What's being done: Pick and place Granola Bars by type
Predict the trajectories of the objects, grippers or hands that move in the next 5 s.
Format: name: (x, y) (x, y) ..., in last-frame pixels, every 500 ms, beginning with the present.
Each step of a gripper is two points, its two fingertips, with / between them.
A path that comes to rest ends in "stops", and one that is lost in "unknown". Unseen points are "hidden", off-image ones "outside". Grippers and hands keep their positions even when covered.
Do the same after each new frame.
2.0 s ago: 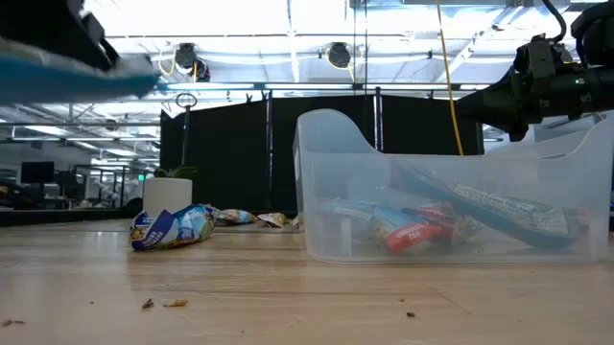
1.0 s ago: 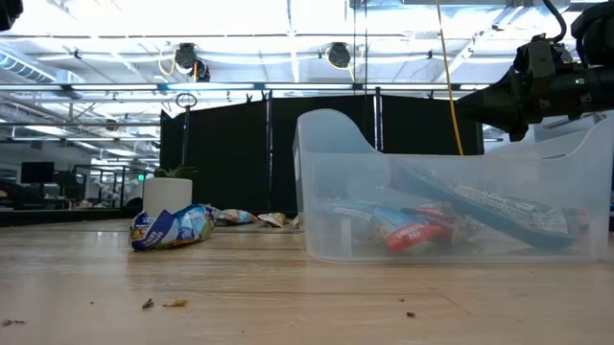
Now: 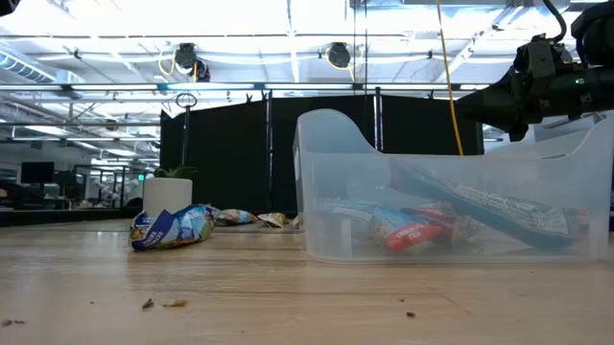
robot's left gripper: outside outside outside outside outside outside (233, 45)/(231, 41) (199, 156)/(199, 153) (179, 211)/(182, 213) (154, 216)/(167, 213) (178, 215)/(184, 204)

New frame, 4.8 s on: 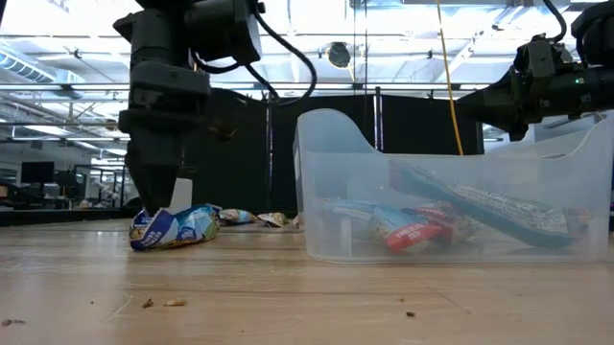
blue and white granola bar: (175, 228) (178, 228) (176, 228) (174, 228) (163, 229) (148, 231) (140, 231) stops
robot's left gripper: (157, 217)/(161, 205) (232, 201)/(246, 184) (226, 202)/(242, 183) (218, 205)/(228, 193) (183, 213)/(195, 203) (117, 213)/(110, 189) (108, 218)/(60, 208) (119, 218)/(78, 212) (111, 219)/(64, 213) (119, 218)/(73, 213) (121, 218)/(77, 213)

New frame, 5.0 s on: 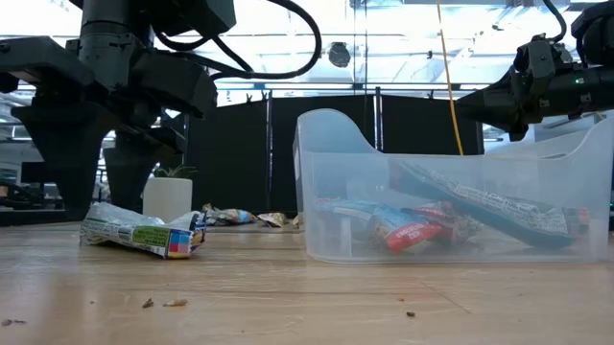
blue and white granola bar: (143, 231) (144, 232) (147, 225) (150, 227) (196, 184) (138, 60) (41, 43) hidden hidden hidden hidden
robot's left gripper: (121, 218)/(77, 213) (112, 217)/(89, 214) (81, 245)/(65, 246) (99, 241)/(88, 242) (133, 208)/(130, 208) (82, 100)/(78, 98) outside outside outside stops

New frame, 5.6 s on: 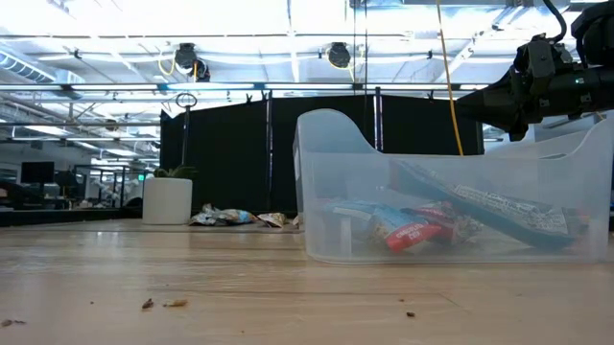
robot's left gripper: outside outside (174, 99)/(168, 98) (179, 72)/(174, 67) (171, 97)/(167, 93) (168, 118)/(165, 115) (163, 129)/(161, 127) stops
robot's right gripper: (462, 117)/(462, 125) (462, 117)/(462, 125) (462, 117)/(462, 125) (462, 117)/(462, 125) (462, 117)/(462, 125) (462, 117)/(462, 125) (462, 117)/(462, 125) (461, 114)/(462, 122) (463, 71)/(462, 82) (489, 10)/(485, 23) (383, 38)/(385, 47)

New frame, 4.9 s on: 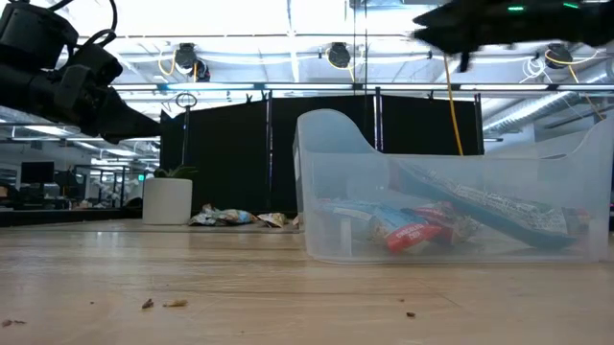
robot's right gripper: (412, 18)/(413, 29) (322, 101)/(326, 106) (309, 177)/(312, 177) (308, 193)/(311, 187) (300, 201)/(304, 195) (305, 215)/(309, 209) (307, 217)/(312, 213) (302, 212)/(304, 211) (303, 211)/(303, 211) (291, 201)/(293, 199) (291, 221)/(295, 216)

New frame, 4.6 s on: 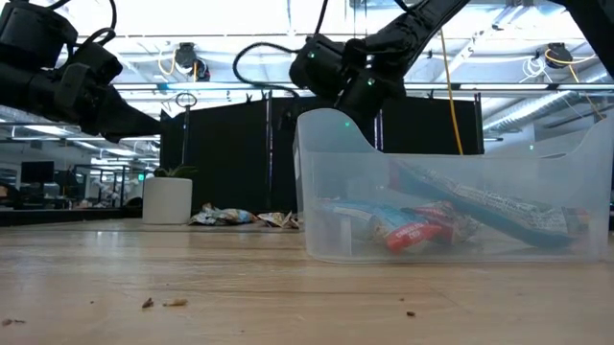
tan and white granola bar: (307, 220) (306, 219) (308, 218) (311, 201) (324, 117) (350, 106) (380, 112) (410, 119) (394, 146) hidden hidden
robot's right gripper: (290, 205)/(294, 201) (291, 221)/(295, 216) (292, 216)/(294, 215) (300, 206)/(300, 206) (305, 110)/(305, 110) (355, 92)/(355, 92) (381, 115)/(381, 115) (391, 108)/(391, 108) (376, 134)/(376, 134) (372, 159)/(372, 159) (371, 158)/(372, 158)

